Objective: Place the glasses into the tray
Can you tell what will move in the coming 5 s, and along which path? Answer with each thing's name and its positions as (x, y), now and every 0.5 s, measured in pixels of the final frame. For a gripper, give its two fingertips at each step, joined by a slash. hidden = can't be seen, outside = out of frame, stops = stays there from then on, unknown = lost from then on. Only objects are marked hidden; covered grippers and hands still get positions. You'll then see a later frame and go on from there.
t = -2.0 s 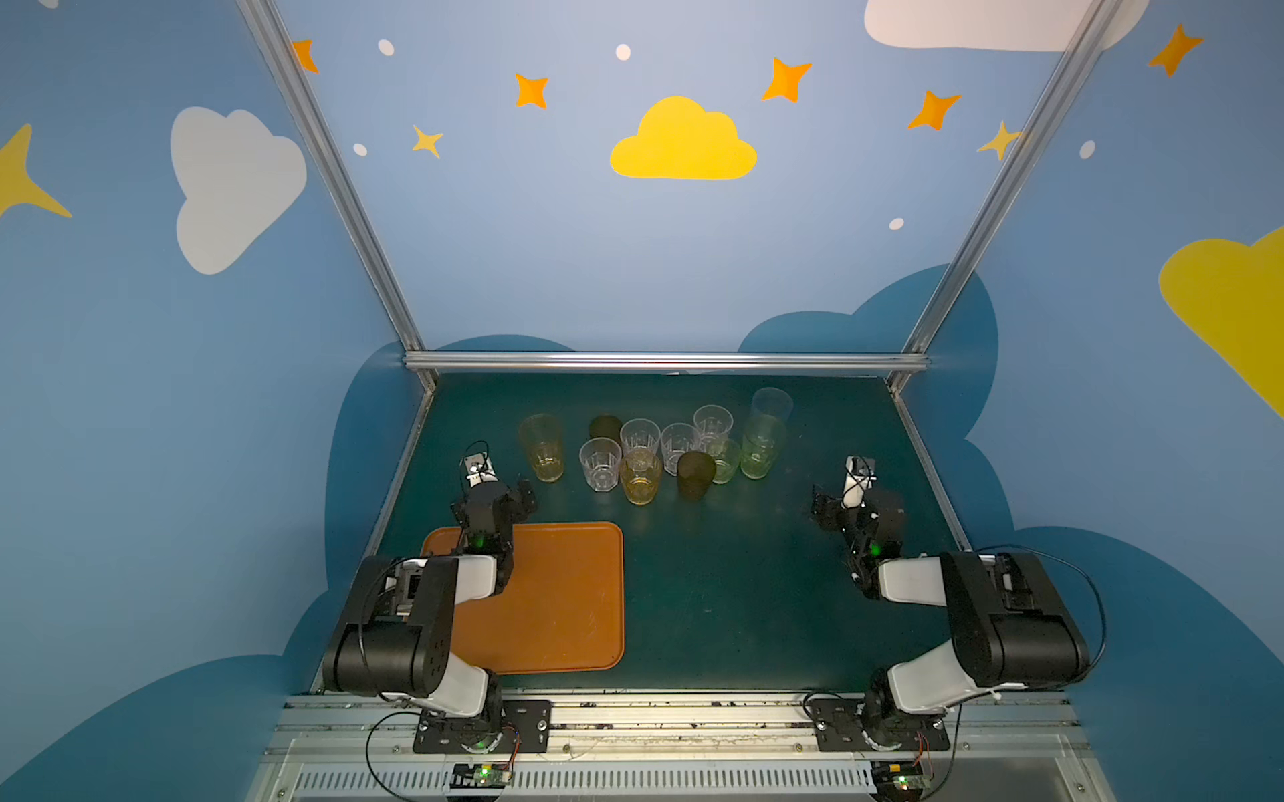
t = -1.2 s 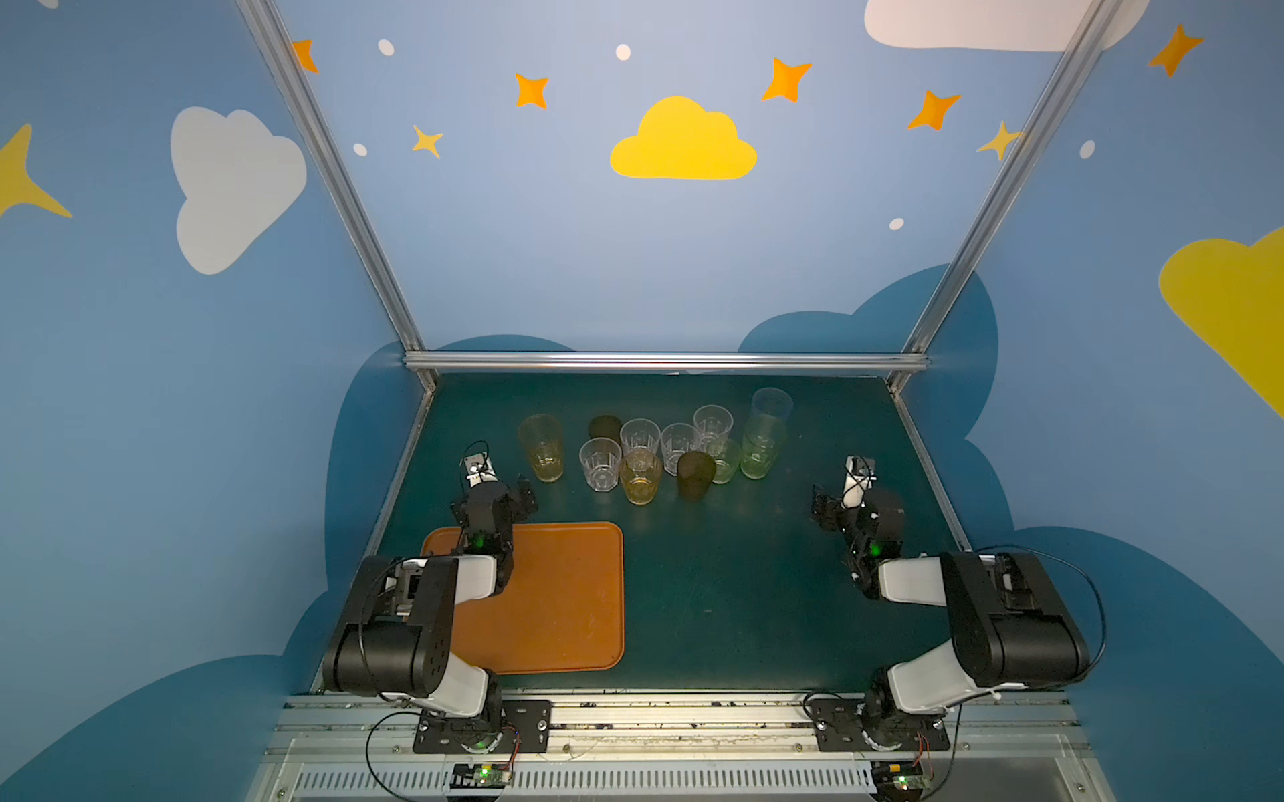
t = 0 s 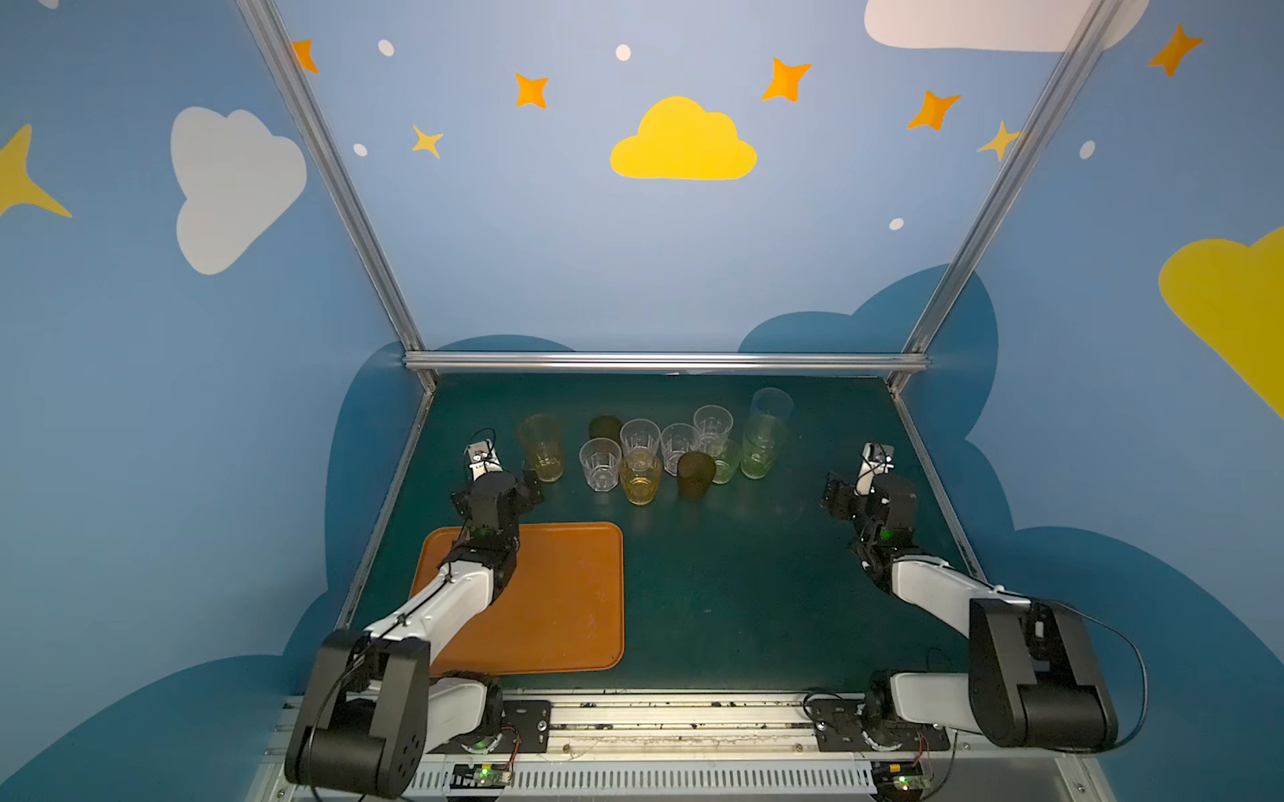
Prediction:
orange tray: (516, 597) (516, 597) (516, 597) (516, 597) (519, 597) (541, 595) (570, 592) stops
robot's left gripper: (473, 474)/(525, 464) (507, 484)/(561, 475) (559, 547)/(606, 542) (600, 567)/(624, 565) (621, 574)/(631, 574) (653, 568)/(662, 568) (670, 549)/(699, 550) (593, 535)/(643, 530) (572, 539)/(621, 531) (564, 544)/(613, 534) (561, 547)/(610, 536)
robot's right gripper: (832, 474)/(875, 480) (830, 465)/(870, 481) (800, 495)/(831, 513) (792, 504)/(820, 523) (791, 508)/(820, 528) (794, 521)/(824, 542) (792, 529)/(823, 550) (723, 554)/(755, 566) (684, 549)/(702, 554) (677, 554)/(691, 557) (683, 559)/(690, 560)

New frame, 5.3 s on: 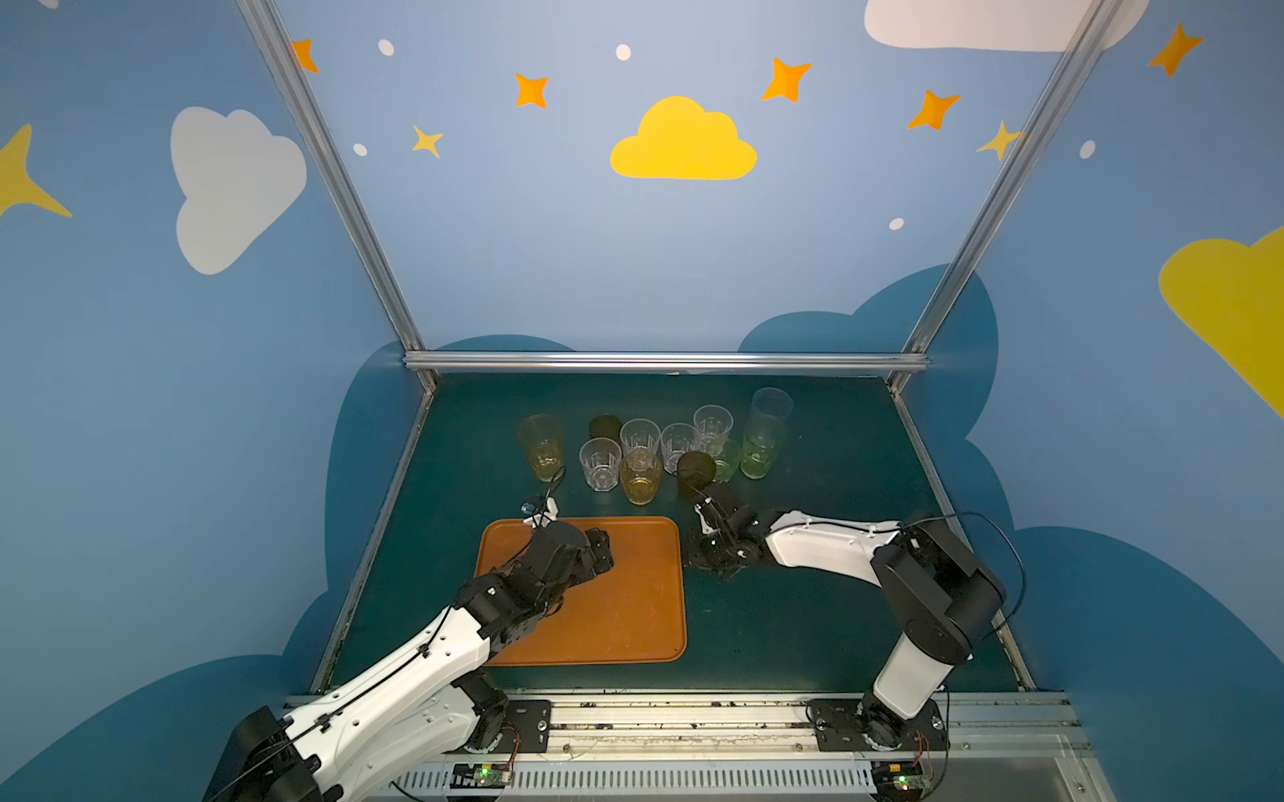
orange tray: (576, 591) (576, 591) (576, 591) (582, 587) (609, 582) (645, 587) (664, 591) stops
robot's left gripper: (560, 549)/(608, 538) (560, 549)/(608, 537) (559, 552)/(606, 540) (554, 555)/(602, 542) (550, 554)/(598, 541) (547, 550)/(595, 536) (547, 545)/(596, 531) (562, 521)/(610, 508) (567, 499)/(615, 485) (561, 480)/(599, 469) (575, 464)/(592, 459)
robot's right gripper: (681, 560)/(688, 562) (681, 566)/(688, 568) (674, 568)/(681, 569) (679, 569)/(680, 569) (712, 565)/(712, 565) (746, 573)/(746, 573) (765, 569)/(768, 569) (759, 549)/(794, 551) (755, 547)/(791, 552) (746, 543)/(778, 549) (751, 536)/(784, 542)

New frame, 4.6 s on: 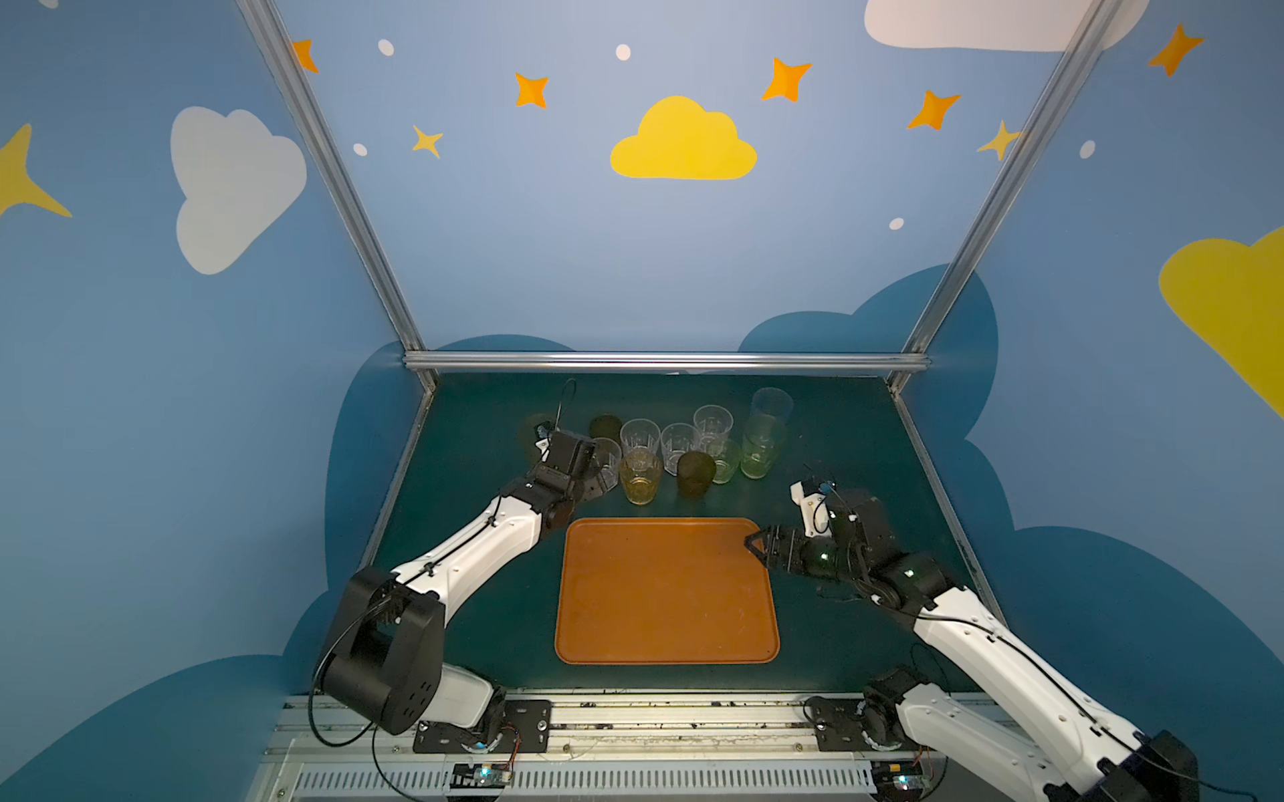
clear faceted glass: (600, 465) (600, 465) (600, 465) (600, 465) (600, 465) (600, 467) (599, 467) (595, 469) (589, 478) (585, 511) (583, 556)
robot's left gripper: (563, 479)/(595, 470) (575, 462)/(590, 457) (576, 460)/(587, 456) (578, 460)/(584, 458) (579, 460)/(583, 459) (579, 462)/(579, 461) (577, 465)/(578, 465) (572, 466)/(572, 466) (562, 472)/(562, 472) (557, 511)/(557, 511) (554, 559)/(554, 559)

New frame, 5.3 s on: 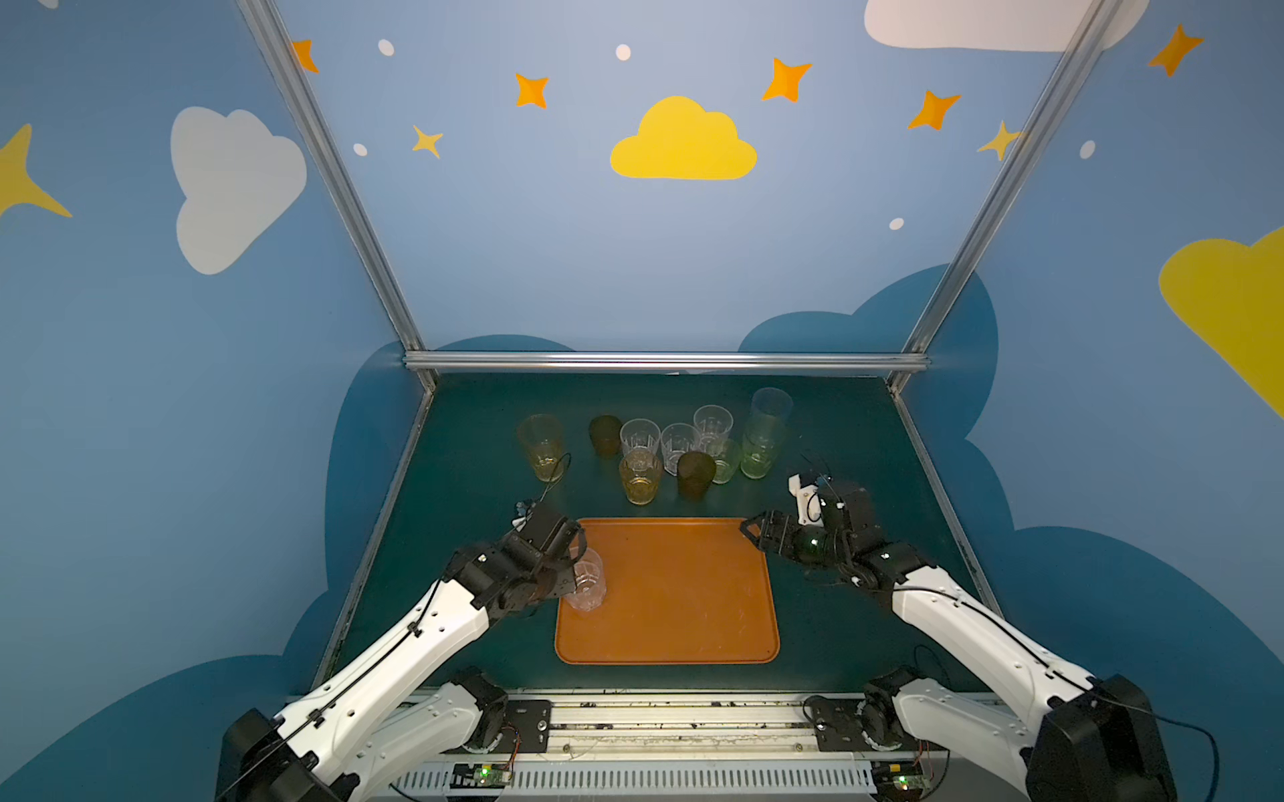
clear faceted glass: (582, 579) (581, 604) stops
robot's left gripper: (557, 574)/(557, 574) (557, 604)/(557, 604) (542, 604)/(573, 599) (536, 570)/(589, 560) (540, 556)/(591, 544) (561, 520)/(609, 507) (573, 502)/(621, 489) (588, 493)/(631, 482) (609, 475)/(628, 471) (614, 470)/(624, 468) (618, 468)/(620, 468)
robot's right gripper: (742, 526)/(773, 537) (742, 529)/(774, 540) (743, 533)/(776, 546) (741, 540)/(772, 555) (742, 540)/(773, 555) (748, 521)/(778, 533) (765, 536)/(794, 549) (765, 538)/(793, 554) stops

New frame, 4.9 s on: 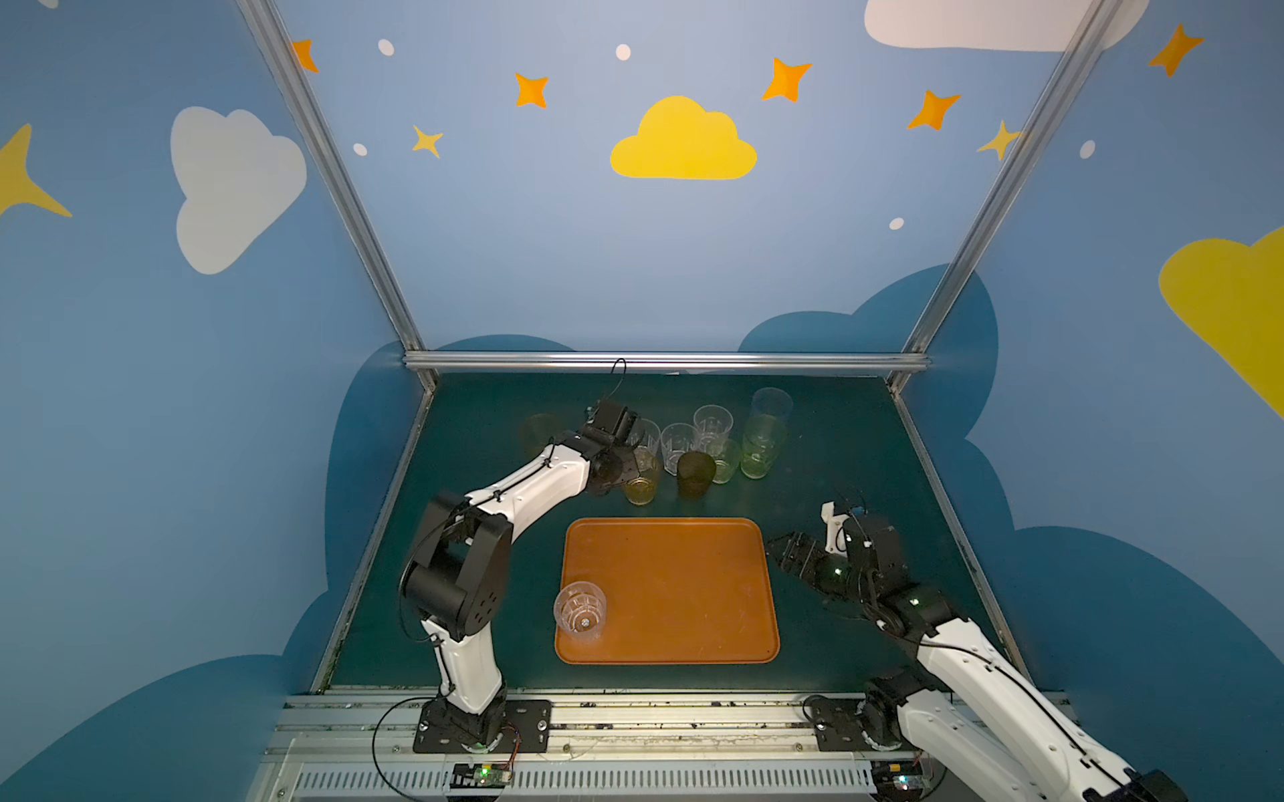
short amber glass: (640, 477) (640, 477) (640, 477) (637, 479) (630, 484) (618, 494) (604, 513) (585, 538) (581, 549) stops
robot's left gripper: (618, 468)/(620, 468) (619, 467)/(621, 466) (620, 467)/(622, 467) (620, 469)/(620, 469) (608, 476)/(609, 476) (597, 488)/(597, 488) (579, 510)/(580, 510) (561, 536)/(561, 536) (561, 543)/(561, 543) (555, 553)/(563, 553) (536, 546)/(579, 540)

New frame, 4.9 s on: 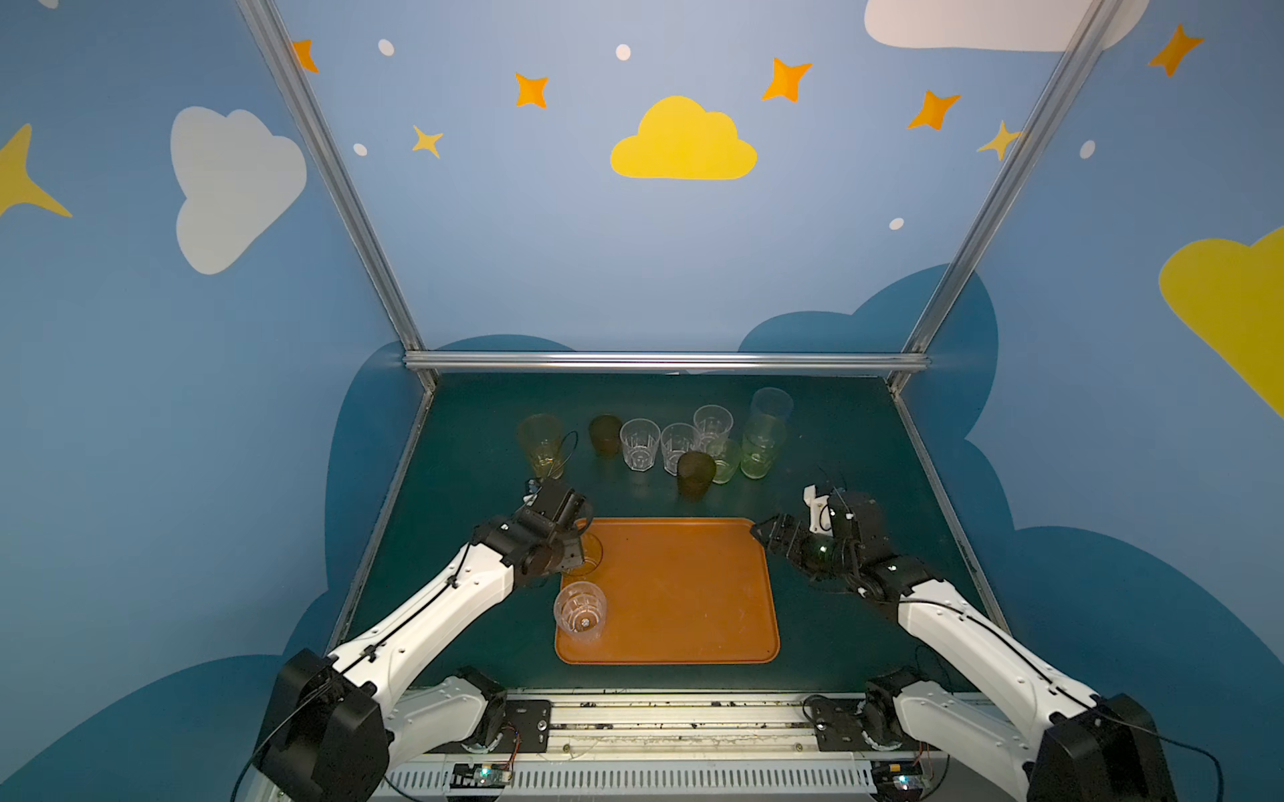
dark brown glass: (694, 475) (694, 475) (694, 475) (694, 475) (694, 475) (694, 475) (693, 475) (688, 476) (684, 477) (681, 487) (676, 511)
robot's left gripper: (543, 549)/(575, 546) (547, 524)/(598, 515) (583, 516)/(628, 507) (594, 511)/(637, 504) (606, 515)/(647, 511) (605, 516)/(647, 512) (604, 515)/(646, 511) (602, 514)/(644, 509) (596, 513)/(639, 507) (585, 517)/(630, 509) (552, 520)/(600, 509)
robot's right gripper: (753, 529)/(781, 546) (749, 519)/(777, 537) (745, 470)/(772, 489) (736, 470)/(754, 483) (707, 464)/(721, 473) (709, 469)/(719, 475) (703, 469)/(711, 473) (703, 476)/(708, 478) (702, 480)/(702, 481) (699, 486)/(699, 486) (691, 518)/(691, 519)

